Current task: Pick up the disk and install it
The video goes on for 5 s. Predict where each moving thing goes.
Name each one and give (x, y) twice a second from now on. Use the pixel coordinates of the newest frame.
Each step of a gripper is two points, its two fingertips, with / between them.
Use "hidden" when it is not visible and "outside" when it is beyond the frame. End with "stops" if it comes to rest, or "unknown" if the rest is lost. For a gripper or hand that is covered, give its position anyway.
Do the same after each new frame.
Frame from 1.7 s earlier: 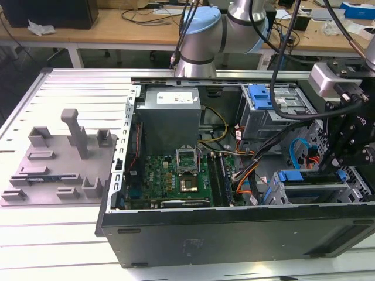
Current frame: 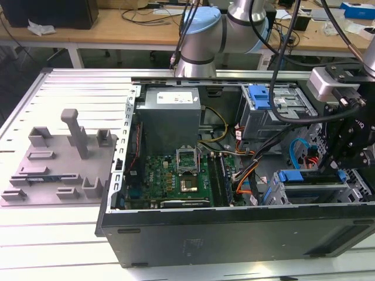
gripper: (327, 168)/(329, 171) (327, 169)/(328, 172) (326, 169)/(327, 173) (328, 161)/(334, 171) (336, 149)/(343, 159) (337, 149)/(343, 159) (337, 149)/(343, 159) (337, 149)/(343, 159) (333, 144)/(340, 154) (316, 143)/(322, 152) (314, 144)/(319, 152)

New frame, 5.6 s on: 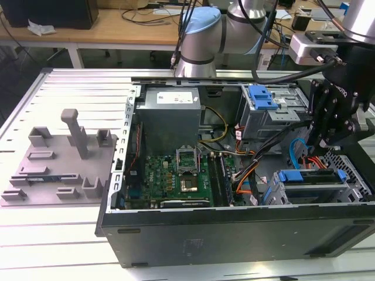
gripper: (314, 144)/(319, 153) (313, 145)/(318, 154) (313, 144)/(318, 152) (313, 144)/(318, 153) (313, 144)/(318, 153) (312, 144)/(317, 153) (311, 145)/(316, 154) (311, 146)/(316, 154) (313, 149)/(315, 151) (314, 149)/(315, 152) (318, 156)/(320, 159)

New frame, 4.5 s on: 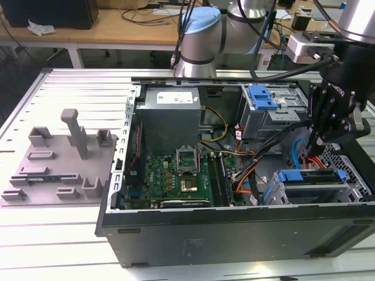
gripper: (314, 149)/(315, 152) (318, 156)/(320, 159) (319, 158)/(321, 161) (319, 159)/(321, 162) (319, 159)/(320, 162) (318, 161)/(319, 164) stops

